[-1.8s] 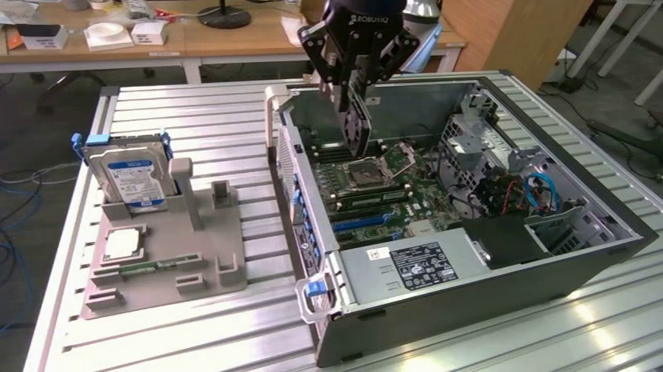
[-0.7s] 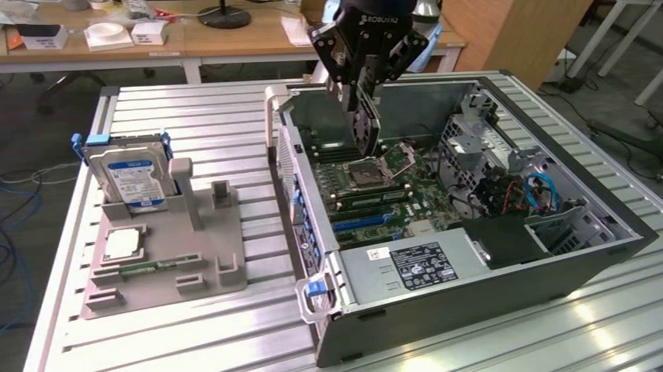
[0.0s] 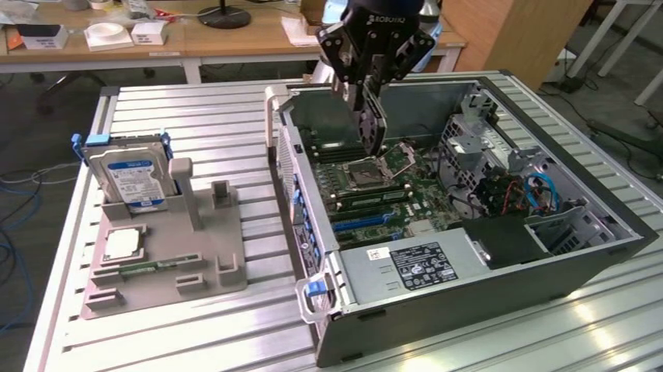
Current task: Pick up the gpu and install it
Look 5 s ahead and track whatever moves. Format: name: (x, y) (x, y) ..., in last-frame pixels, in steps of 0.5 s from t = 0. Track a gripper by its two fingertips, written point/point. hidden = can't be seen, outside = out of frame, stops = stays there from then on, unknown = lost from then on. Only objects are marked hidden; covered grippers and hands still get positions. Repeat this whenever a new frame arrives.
graphics card: (363, 104) (366, 104) (373, 104) (379, 103) (383, 103) (387, 102) (389, 102) (393, 102) (398, 102) (402, 102) (407, 102)
gripper: (367, 109)/(354, 110) (371, 109)/(358, 109) (377, 108)/(365, 109) (384, 108)/(371, 108) (388, 107)/(376, 108) (390, 107)/(378, 108) (392, 107)/(380, 108) (396, 106)/(384, 107) (402, 106)/(391, 107) (407, 105)/(395, 106) (410, 105)/(399, 106)

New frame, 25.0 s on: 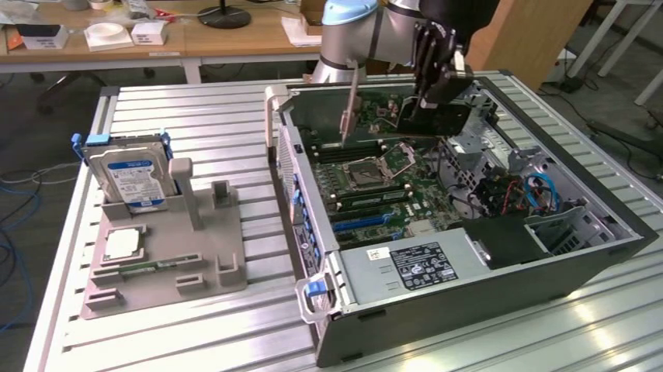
graphics card: (405, 114) (405, 116) (404, 118) (404, 119) (404, 119) (404, 120) (403, 121) (402, 123) (400, 127) (398, 131) (397, 135)
gripper: (414, 114)/(418, 123) (414, 115)/(418, 123) (413, 118)/(417, 126) (413, 118)/(417, 126) (413, 118)/(418, 126) (413, 119)/(417, 127) (412, 120)/(416, 128) (411, 121)/(416, 129) (410, 124)/(415, 132) (408, 129)/(413, 137) (405, 133)/(410, 141)

